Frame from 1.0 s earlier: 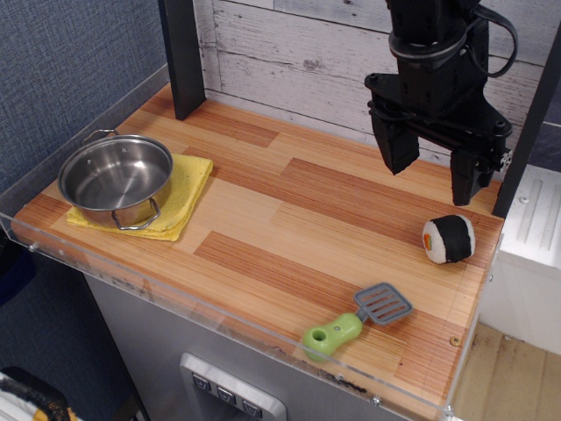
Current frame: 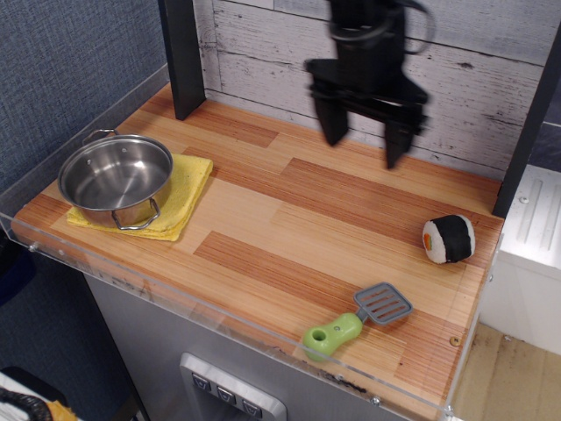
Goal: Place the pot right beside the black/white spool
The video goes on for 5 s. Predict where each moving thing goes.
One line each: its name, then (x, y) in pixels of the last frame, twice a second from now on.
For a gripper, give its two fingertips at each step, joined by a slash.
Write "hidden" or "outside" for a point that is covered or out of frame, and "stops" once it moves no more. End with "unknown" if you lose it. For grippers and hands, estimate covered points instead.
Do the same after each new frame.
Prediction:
silver metal pot: (117, 182) (117, 182) (117, 182) (117, 182) (117, 182) (115, 181) (109, 177) (115, 158) (181, 117) (301, 134) (387, 169)
black robot gripper: (333, 145)/(391, 168) (240, 161)/(303, 175) (170, 173)/(236, 179) (124, 180)/(189, 177) (120, 189)/(181, 184) (152, 183)/(180, 186) (149, 175)/(168, 180) (156, 154)/(170, 161) (224, 118)/(238, 125) (346, 139)/(359, 146) (432, 179)/(449, 186)

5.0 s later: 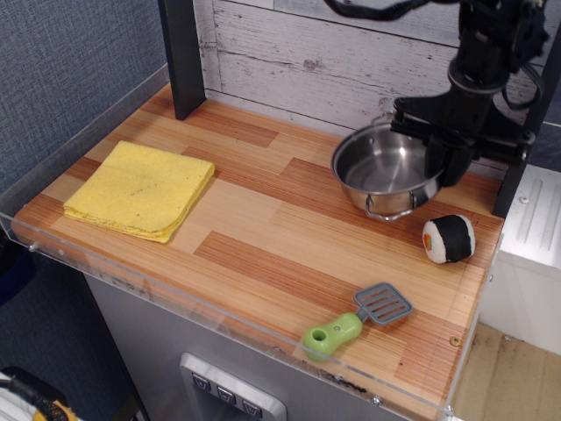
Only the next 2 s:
silver metal pot: (387, 169) (384, 186) (375, 197) stops
black robot gripper: (432, 179)/(449, 186) (426, 203)/(443, 210) (417, 211)/(438, 218) (406, 193)/(451, 202) (395, 182)/(461, 195)

